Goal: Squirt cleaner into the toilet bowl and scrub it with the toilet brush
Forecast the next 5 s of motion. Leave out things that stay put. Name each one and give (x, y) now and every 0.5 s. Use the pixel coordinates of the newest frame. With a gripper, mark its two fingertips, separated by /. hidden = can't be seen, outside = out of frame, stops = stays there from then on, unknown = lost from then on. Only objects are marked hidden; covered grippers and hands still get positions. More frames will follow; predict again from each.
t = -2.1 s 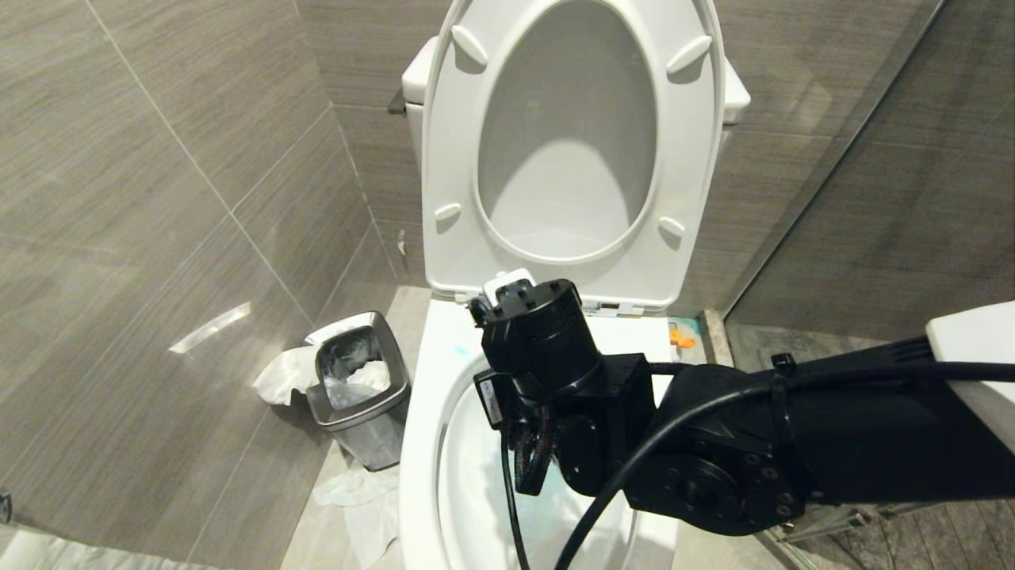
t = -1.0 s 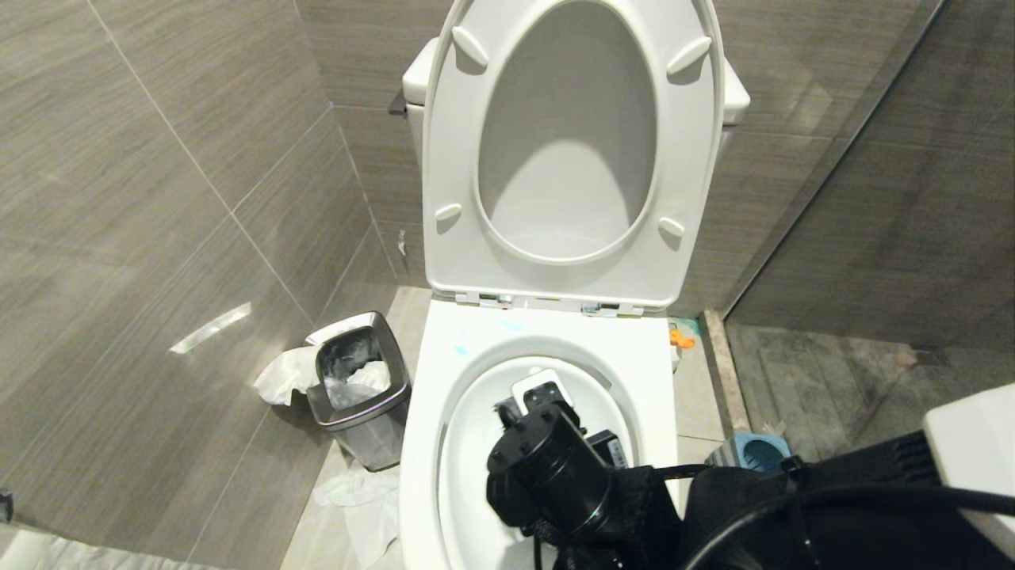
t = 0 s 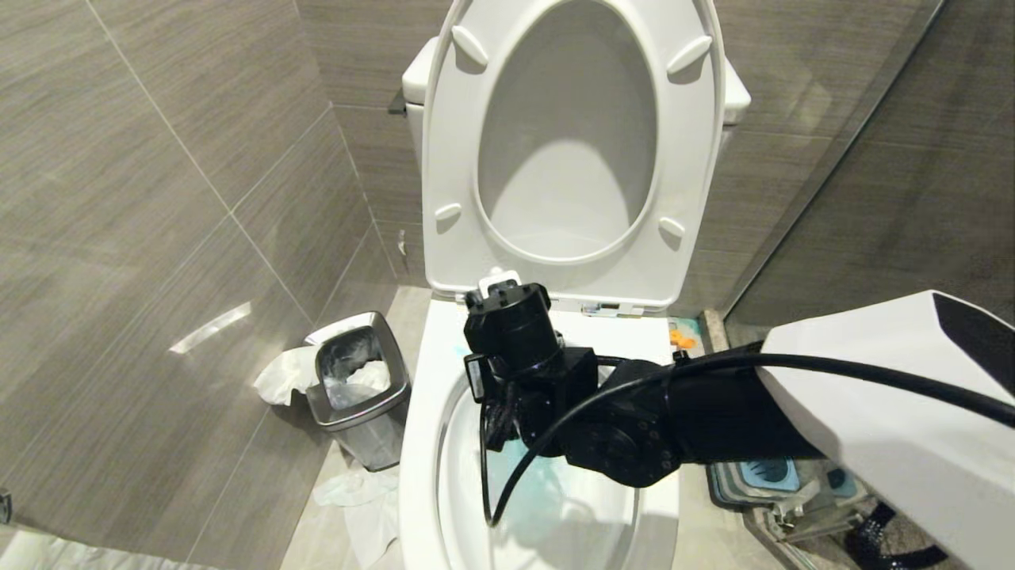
toilet brush with white handle and black bristles: (501, 363) (483, 409) (534, 426) (576, 382) (565, 347) (513, 342) (482, 393) (512, 443) (574, 408) (567, 368) (538, 378)
robot's right gripper: (500, 345)/(509, 342) (479, 390)/(488, 386) (533, 408)/(542, 404) (580, 367)/(589, 365) (567, 331)/(576, 329) (511, 320)/(519, 318) (470, 373)/(479, 369) (509, 432)/(519, 428) (582, 391)/(592, 389) (570, 347)/(580, 346) (534, 366)/(542, 364)

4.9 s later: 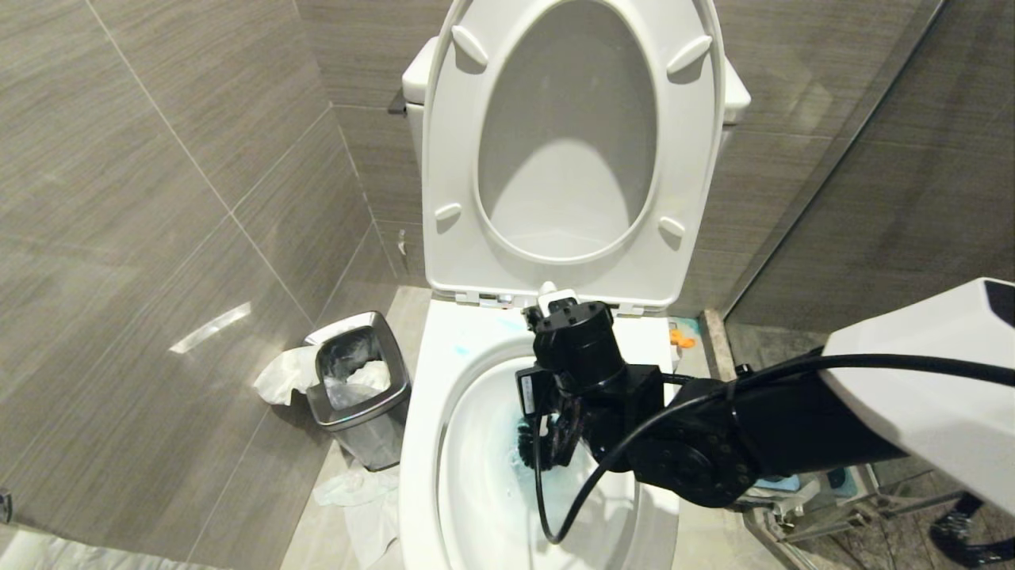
toilet brush with white handle and black bristles: (542, 377) (526, 383) (536, 325) (542, 287) (540, 303) (543, 314) (553, 321) (595, 318) (648, 291) (701, 263) (755, 282)
robot's right gripper: (543, 361)/(552, 359) (524, 361)/(532, 359) (535, 302)/(544, 299) (541, 278)/(551, 276) (539, 292)/(549, 290) (546, 300)/(556, 298) (556, 298)/(565, 296) (581, 307)/(590, 304) (583, 294)/(591, 290) (676, 259)/(684, 257) (820, 233)/(829, 232)

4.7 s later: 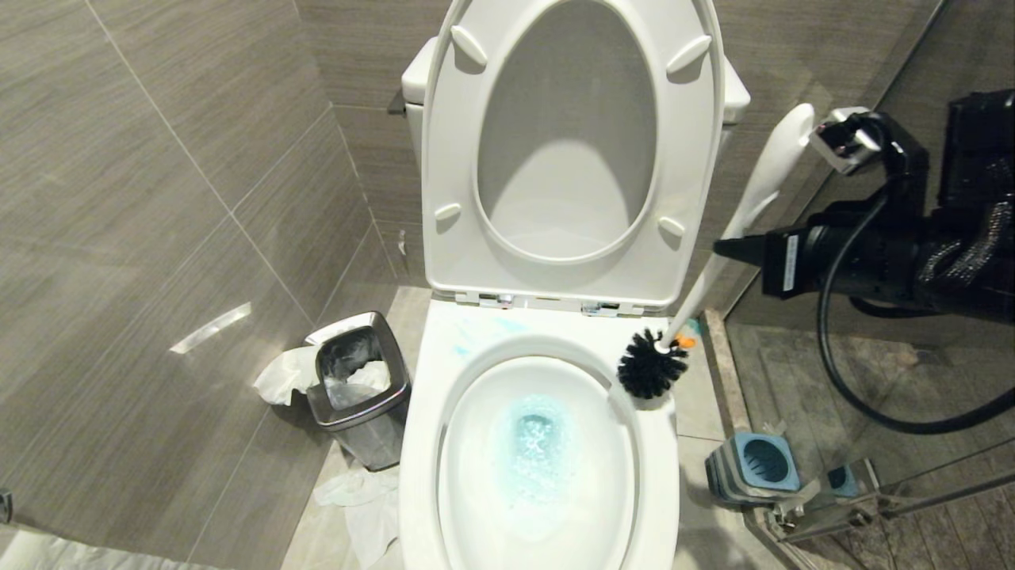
toilet brush with white handle and black bristles: (718, 253) (773, 296) (828, 339) (868, 377) (845, 392) (822, 401) (810, 404) (805, 404) (791, 407) (788, 413) (787, 416)
robot's right gripper: (721, 245)/(729, 243) (860, 236)/(869, 236) (897, 310)/(908, 311) (883, 364)/(892, 364) (862, 374)/(871, 373) (841, 381)/(850, 380) (825, 383)/(834, 382) (819, 385)/(827, 384) (795, 393)/(803, 393) (788, 404)/(796, 404) (786, 410)/(794, 410)

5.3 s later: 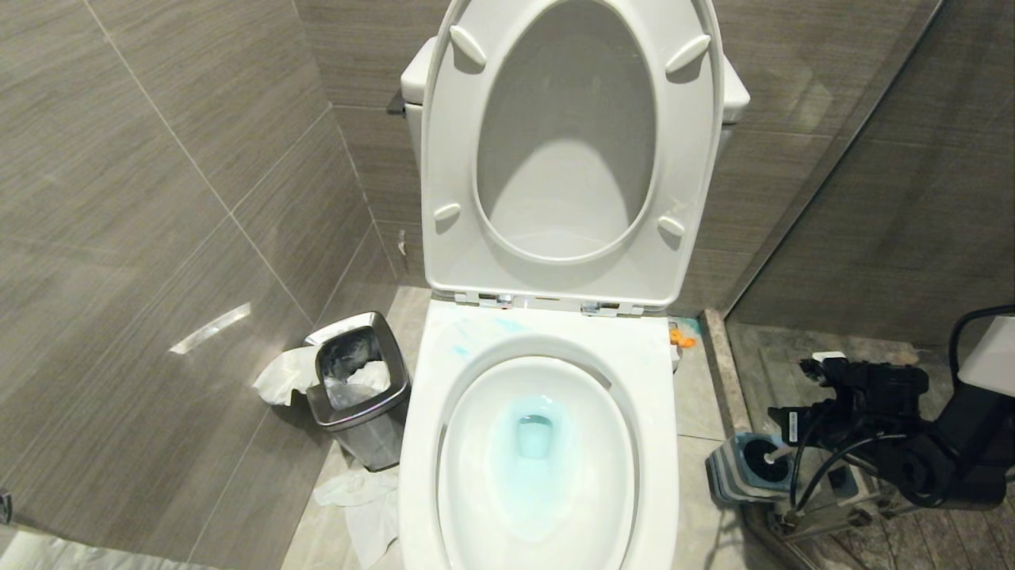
toilet brush with white handle and black bristles: (787, 420) (796, 425) (803, 430) stops
robot's right gripper: (774, 412)/(808, 411) (769, 414)/(823, 413) (761, 424)/(822, 427) (777, 403)/(845, 403) (832, 354)/(886, 348) (895, 329)/(897, 328) (1004, 289)/(1006, 289) outside outside outside outside

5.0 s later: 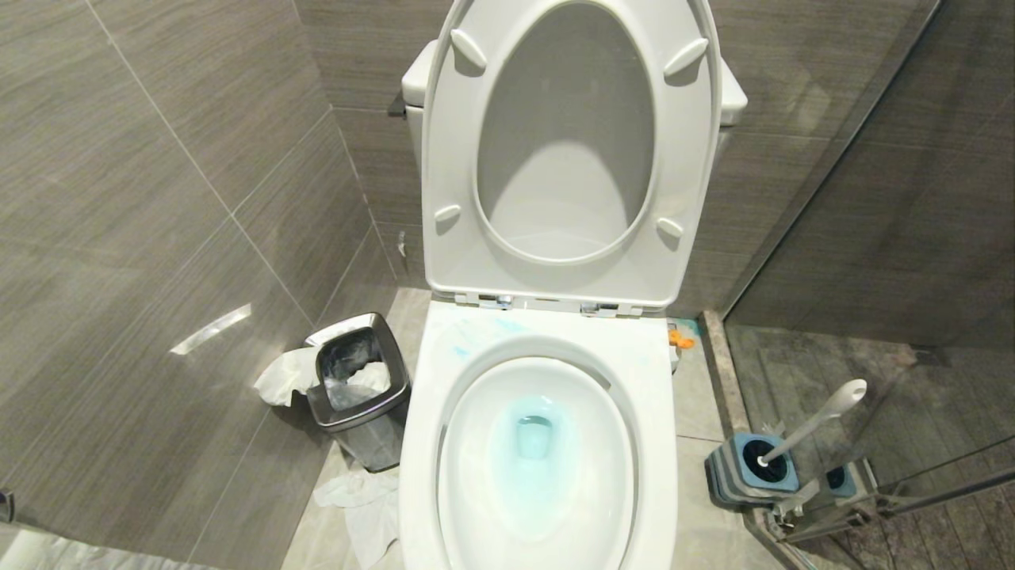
robot's left gripper: outside outside outside outside outside outside outside outside outside (92, 186)/(95, 187) outside

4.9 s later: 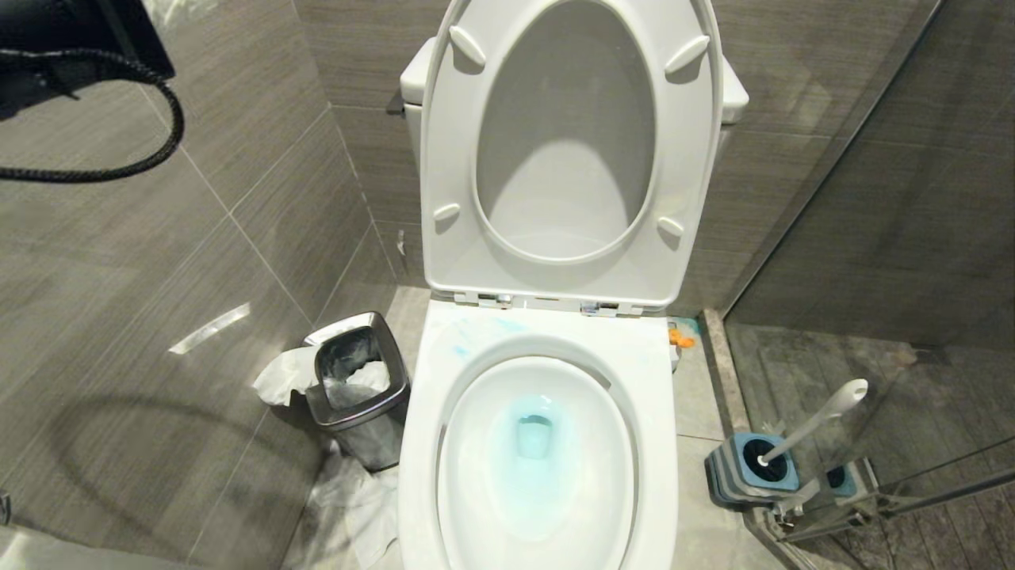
toilet brush with white handle and black bristles: (806, 431) (806, 431) (806, 431) (806, 431) (807, 430) (818, 422) (832, 414) (843, 409) stops
robot's left gripper: (209, 1)/(211, 1) outside (307, 40)/(309, 40) (308, 44)/(310, 44) (295, 18)/(297, 17) outside outside outside outside outside outside

